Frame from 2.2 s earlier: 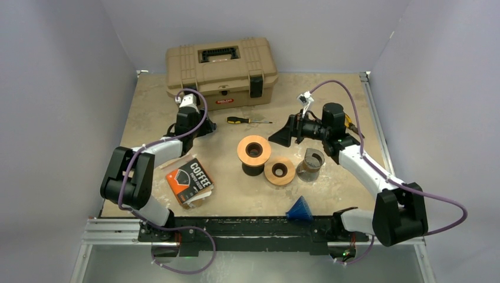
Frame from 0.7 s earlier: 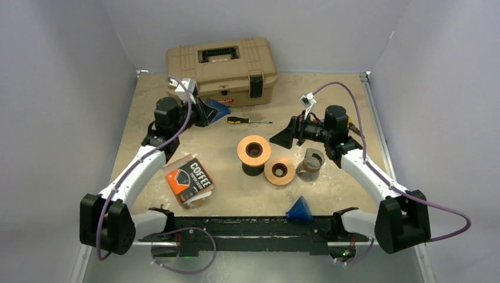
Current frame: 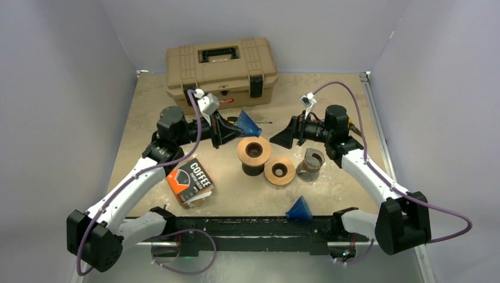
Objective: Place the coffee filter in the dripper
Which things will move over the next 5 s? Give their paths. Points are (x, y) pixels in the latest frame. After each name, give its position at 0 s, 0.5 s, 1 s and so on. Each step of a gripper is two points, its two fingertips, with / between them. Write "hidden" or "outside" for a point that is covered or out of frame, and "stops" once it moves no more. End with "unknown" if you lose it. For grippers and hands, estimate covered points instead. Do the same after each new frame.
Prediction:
blue ribbed cone dripper: (248, 125) (252, 140) (235, 135) (218, 129) (222, 131) (224, 135) (225, 137) (226, 138) (229, 135) (244, 125) (259, 118)
robot's left gripper: (243, 130)/(244, 131) (248, 147)/(248, 148) (236, 146)/(236, 147) (223, 141)/(223, 142) (223, 142)/(223, 143) (224, 146)/(224, 147) (225, 147)/(224, 148) (229, 137)/(222, 156) (234, 135)/(230, 159) (230, 128)/(239, 155) (207, 125)/(232, 138)
robot's right gripper: (271, 138)/(280, 132) (272, 134)/(283, 128) (270, 128)/(281, 120) (246, 129)/(258, 121) (223, 130)/(240, 119) (221, 137)/(234, 128) (231, 132)/(232, 131) (231, 132)/(232, 131) (232, 133)/(233, 132) (253, 117)/(254, 117) (263, 115)/(264, 115)

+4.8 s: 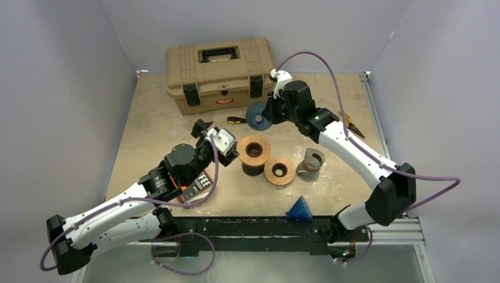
blue ribbed cone dripper: (259, 116) (259, 121) (259, 127) (260, 132) (260, 136) (258, 138) (255, 138) (255, 138) (255, 140) (255, 143) (255, 145)
robot's left gripper: (215, 122)/(237, 141) (198, 130)/(224, 134) (201, 137)/(224, 136) (200, 136)/(223, 134) (195, 130)/(219, 130) (193, 132)/(217, 135) (192, 135)/(216, 138) stops
robot's right gripper: (263, 113)/(264, 113) (262, 118)/(263, 117) (261, 124)/(262, 124) (260, 129)/(261, 129) (261, 133)/(262, 133) (259, 138)/(260, 138) (257, 136)/(258, 135) (257, 137)/(258, 136) (257, 139)/(258, 139) (256, 142)/(259, 140) (255, 143)/(261, 139)

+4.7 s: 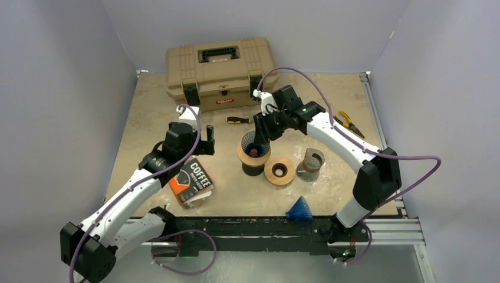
orange and black coffee filter box: (189, 181) (189, 181) (189, 181) (189, 181) (189, 181) (189, 181) (189, 181) (189, 181) (189, 181) (195, 178) (203, 169)
robot's left gripper: (189, 138)/(213, 141) (189, 138)/(214, 141) (189, 138)/(214, 141) (190, 138)/(214, 141) (190, 138)/(214, 141) (190, 138)/(214, 141) (189, 137)/(213, 139) (181, 156)/(204, 147) (169, 186)/(186, 167) (177, 188)/(191, 169) (185, 178)/(200, 163)
robot's right gripper: (255, 143)/(261, 139) (253, 139)/(259, 135) (252, 133)/(258, 130) (250, 131)/(256, 128) (247, 132)/(252, 129) (246, 129)/(260, 122) (254, 131)/(270, 125) (258, 124)/(274, 117) (257, 125)/(273, 118) (254, 125)/(269, 117) (253, 127)/(267, 118)

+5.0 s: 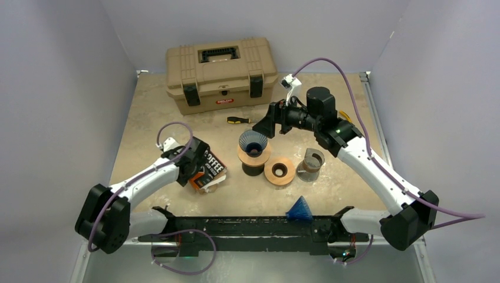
orange and black coffee filter box: (203, 168) (203, 154) (204, 147) (204, 146) (203, 146) (203, 145) (203, 145) (203, 143) (203, 142) stops
robot's left gripper: (185, 177)/(200, 162) (185, 158)/(200, 149) (186, 144)/(204, 136) (195, 145)/(212, 140) (209, 153)/(223, 152) (208, 156)/(220, 153) (204, 162)/(214, 158) (190, 162)/(200, 157) (181, 155)/(193, 148) (185, 151)/(198, 144) (184, 159)/(197, 152)

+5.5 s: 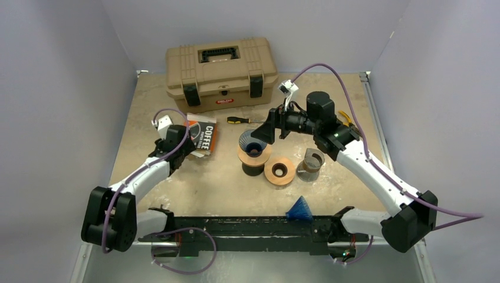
robot's left gripper: (175, 152)/(188, 144) (182, 150)/(196, 142) (198, 164)/(208, 156) (201, 158)/(209, 151) (197, 157)/(203, 151) (197, 154)/(199, 151) (197, 154)/(198, 153) (198, 157)/(198, 157) (198, 157)/(198, 156) (196, 157)/(201, 152) (198, 154)/(200, 151)

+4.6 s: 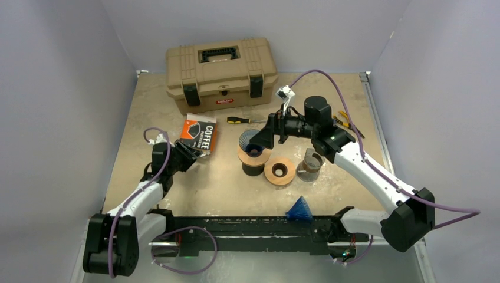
robot's left gripper: (196, 157)/(201, 152) (198, 153)/(200, 151) (195, 151)/(195, 150) (193, 145)/(194, 145) (197, 155)/(200, 152) (201, 152)/(203, 149) (201, 155)/(204, 151) (200, 154)/(203, 150) (200, 151)/(201, 150) stops

